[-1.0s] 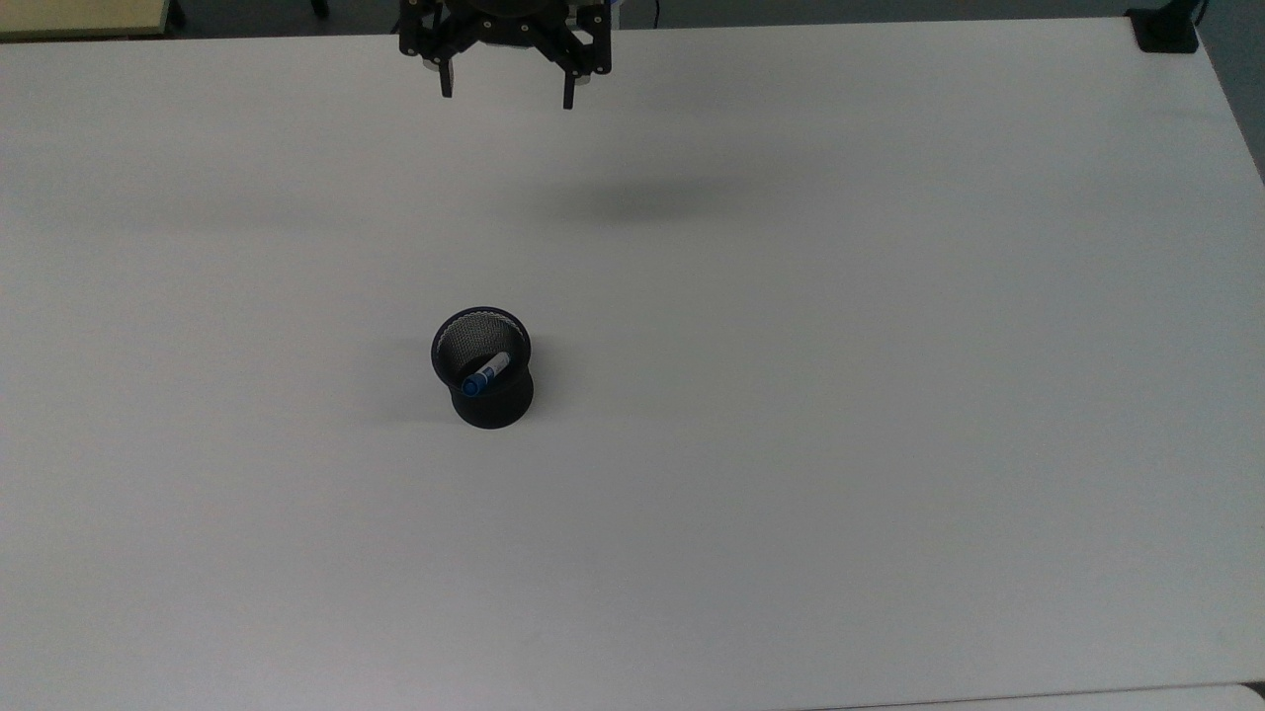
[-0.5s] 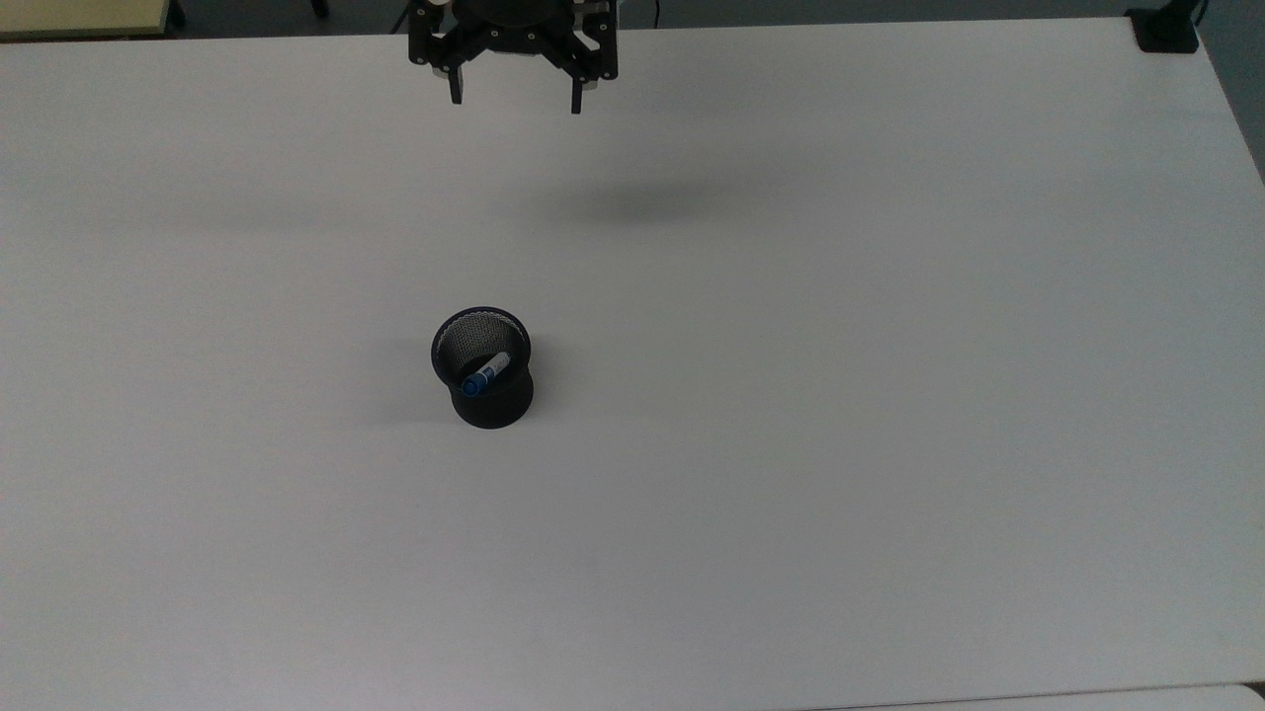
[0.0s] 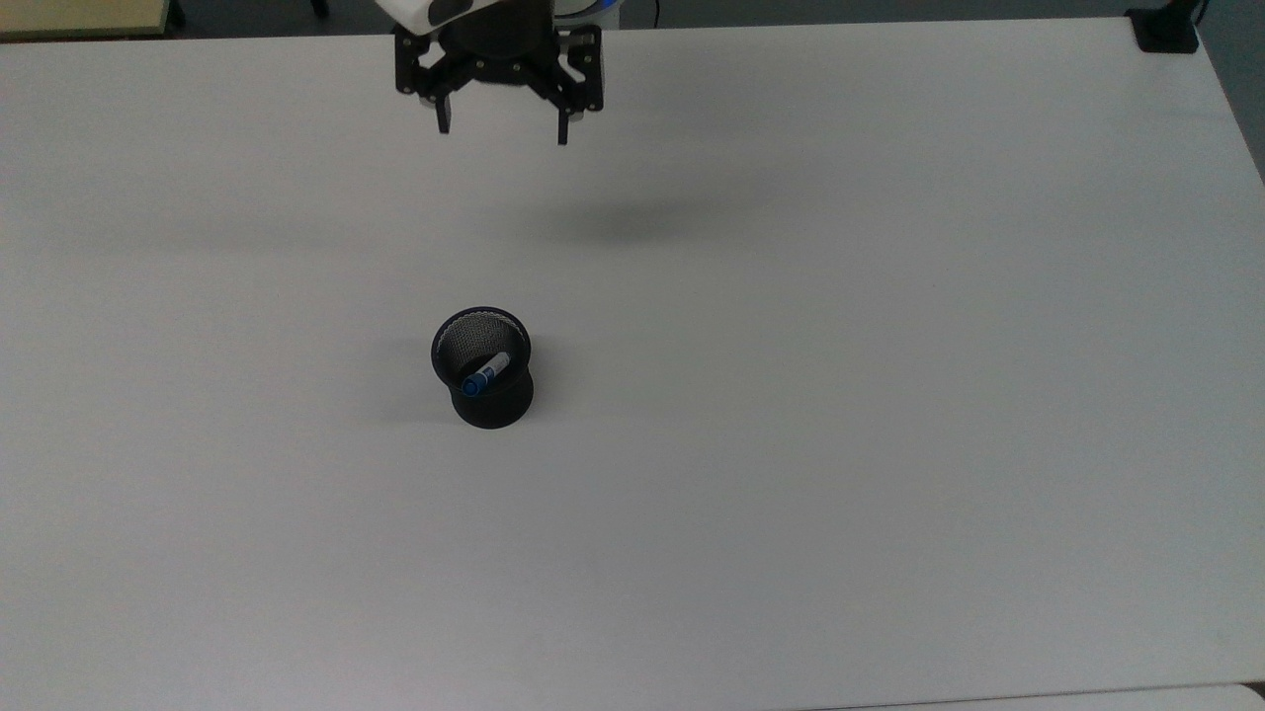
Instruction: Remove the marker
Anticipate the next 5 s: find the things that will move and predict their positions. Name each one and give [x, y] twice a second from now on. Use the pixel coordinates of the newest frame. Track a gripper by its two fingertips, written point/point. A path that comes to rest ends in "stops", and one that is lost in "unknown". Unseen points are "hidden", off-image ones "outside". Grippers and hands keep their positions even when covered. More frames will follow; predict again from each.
blue and white marker: [488, 371] [488, 371] [488, 371] [488, 371] [489, 373] [490, 376] [468, 335] [478, 288] [593, 288] [621, 318] [619, 340]
gripper: [449, 130]/[556, 140] [419, 248]/[522, 260] [440, 348]/[519, 362] [450, 366]/[511, 377] [459, 387]/[502, 394] [471, 398]/[488, 401] [444, 367]/[463, 371] [452, 300]/[471, 304] [587, 320]/[605, 321] [612, 347]/[628, 349] [603, 346]/[646, 351]

